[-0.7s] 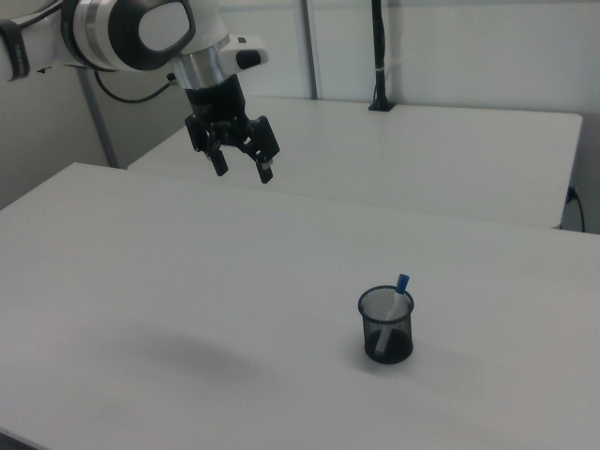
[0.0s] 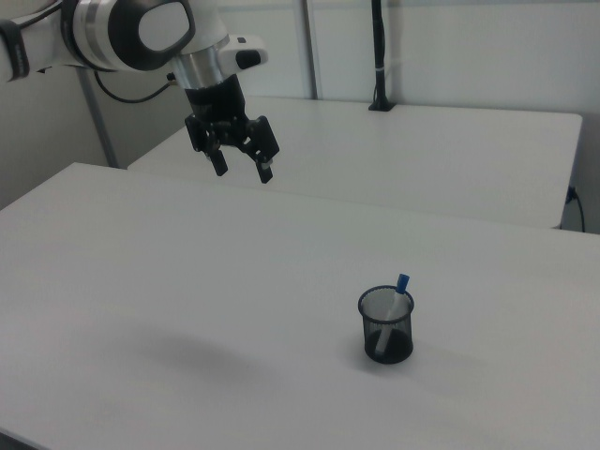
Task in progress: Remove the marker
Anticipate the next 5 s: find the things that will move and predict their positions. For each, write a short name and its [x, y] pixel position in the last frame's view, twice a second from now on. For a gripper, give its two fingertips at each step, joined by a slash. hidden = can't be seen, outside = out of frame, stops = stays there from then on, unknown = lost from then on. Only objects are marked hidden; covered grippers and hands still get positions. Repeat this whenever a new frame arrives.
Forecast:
white marker with blue cap: [392, 314] [392, 314] [392, 314] [392, 314] [392, 314] [364, 281] [335, 248] [316, 239] [315, 272] [314, 305] [313, 321]
gripper: [267, 179]/[226, 173] [286, 187]/[238, 187] [365, 225]/[314, 224] [421, 269]/[374, 267] [416, 285]/[381, 276] [404, 275]/[396, 273] [395, 215]/[386, 212] [321, 214]/[312, 212] [325, 279]/[317, 277] [336, 286]/[325, 283] [343, 282]/[313, 274]

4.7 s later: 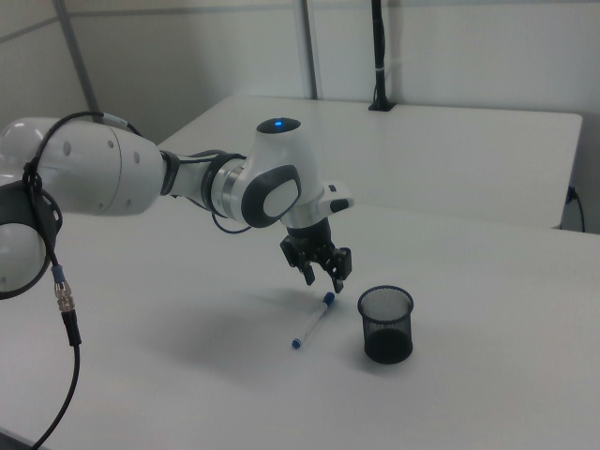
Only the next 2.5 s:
gripper: [339, 290]/[315, 283] [345, 251]/[308, 241] [303, 201]/[263, 190] [241, 189]/[205, 173] [233, 190]/[198, 173] [233, 188]/[196, 173]

